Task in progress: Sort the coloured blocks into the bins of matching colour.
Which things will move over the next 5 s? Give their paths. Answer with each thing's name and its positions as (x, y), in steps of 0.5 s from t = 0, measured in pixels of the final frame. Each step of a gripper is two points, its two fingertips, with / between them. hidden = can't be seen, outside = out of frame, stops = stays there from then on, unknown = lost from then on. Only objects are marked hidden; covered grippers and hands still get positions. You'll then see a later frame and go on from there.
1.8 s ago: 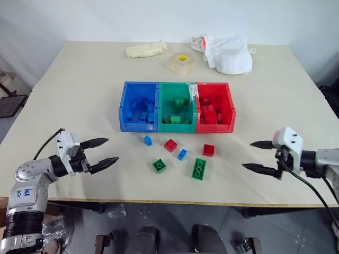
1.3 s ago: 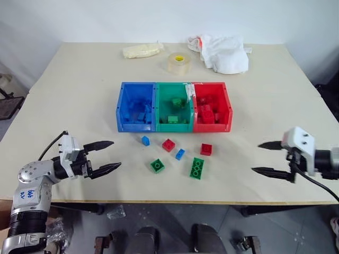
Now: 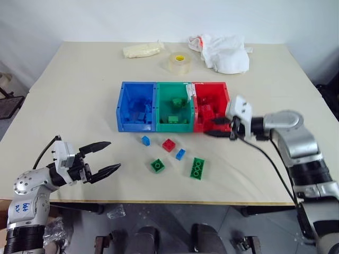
red square block: (209, 126) (212, 105) (212, 101) (212, 97) (213, 97) (213, 97) hidden hidden (212, 97) stops
long green block: (197, 168) (197, 168) (197, 168) (197, 168) (197, 171) (196, 168) (182, 125) (174, 108) (176, 111) stops
left gripper: (111, 143)/(121, 164) (115, 141)/(124, 163) (119, 143)/(127, 164) (122, 144)/(129, 165) (120, 147)/(128, 169) (121, 146)/(130, 167) (123, 144)/(133, 166) (122, 144)/(131, 167) (116, 147)/(124, 171) (114, 150)/(122, 172) (114, 152)/(122, 175)
right gripper: (210, 120)/(203, 132) (223, 117)/(218, 132) (234, 136)/(231, 156) (227, 150)/(226, 174) (196, 156)/(197, 180) (188, 160)/(189, 172) (179, 113)/(175, 123) (181, 92)/(172, 110) (216, 121)/(209, 144) (213, 144)/(210, 167) (183, 146)/(181, 165)

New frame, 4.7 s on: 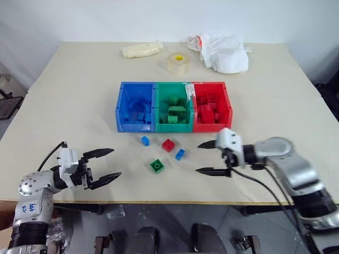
small blue block: (181, 155) (181, 155) (180, 141) (162, 131) (143, 121) (129, 113) (128, 113) (128, 113) (128, 112) (130, 111) (127, 112)
red square block: (168, 145) (167, 146) (164, 147) (164, 147) (164, 147) (164, 147) (164, 147) (164, 147) (166, 143) (168, 136) (194, 112)
left gripper: (114, 150)/(122, 173) (113, 154)/(123, 177) (114, 151)/(123, 174) (115, 150)/(124, 173) (116, 149)/(125, 171) (115, 148)/(123, 170) (116, 148)/(124, 171) (114, 152)/(122, 176) (115, 152)/(123, 176) (116, 151)/(124, 175) (122, 146)/(129, 170)
right gripper: (197, 147)/(195, 170) (174, 146)/(172, 162) (173, 135)/(172, 147) (187, 134)/(186, 150) (201, 132)/(200, 154) (226, 138)/(225, 161) (198, 141)/(199, 165) (172, 136)/(171, 158) (165, 134)/(164, 151) (169, 130)/(167, 142) (207, 97)/(198, 115)

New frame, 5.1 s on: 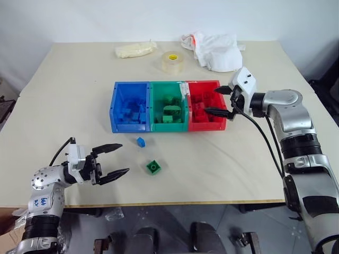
red square block: (207, 96) (210, 96) (212, 97) (212, 97) (209, 96) (209, 96) (209, 96) (211, 97) (215, 97) (215, 98) (219, 98)
long green block: (172, 110) (175, 110) (177, 110) (177, 110) (174, 110) (174, 108) (174, 107) (176, 106) (180, 106) (180, 106) (183, 106)
small blue block: (126, 112) (130, 111) (132, 111) (132, 111) (129, 111) (129, 111) (129, 111) (131, 111) (135, 110) (135, 110) (138, 110)
red square block: (200, 107) (203, 108) (204, 108) (205, 108) (202, 107) (202, 107) (202, 107) (203, 108) (207, 108) (207, 108) (210, 108)
green square block: (154, 167) (156, 167) (157, 166) (158, 165) (158, 157) (166, 136) (173, 116) (176, 112) (180, 112) (180, 112) (183, 112)
small blue block: (141, 142) (144, 141) (145, 141) (146, 141) (143, 141) (143, 141) (143, 141) (144, 141) (148, 140) (147, 140) (149, 138)
left gripper: (123, 145)/(130, 169) (122, 147)/(129, 171) (120, 150)/(127, 174) (119, 152)/(126, 176) (118, 152)/(126, 176) (116, 153)/(125, 176) (113, 154)/(124, 177) (104, 155)/(118, 175) (105, 151)/(121, 169) (137, 139)/(149, 154) (148, 134)/(158, 143)
right gripper: (214, 90)/(204, 110) (196, 112)/(190, 134) (173, 135)/(171, 158) (154, 154)/(154, 175) (149, 150)/(149, 165) (175, 141)/(175, 159) (202, 132)/(200, 154) (216, 133)/(216, 155) (217, 132)/(217, 155) (213, 135)/(212, 158) (213, 136)/(211, 159)

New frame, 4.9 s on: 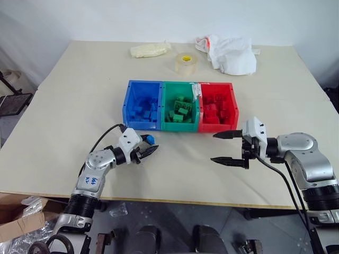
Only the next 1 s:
small blue block: (150, 140) (147, 131) (144, 106)
left gripper: (149, 135)/(159, 146) (144, 130)/(153, 135) (140, 85)/(152, 95)

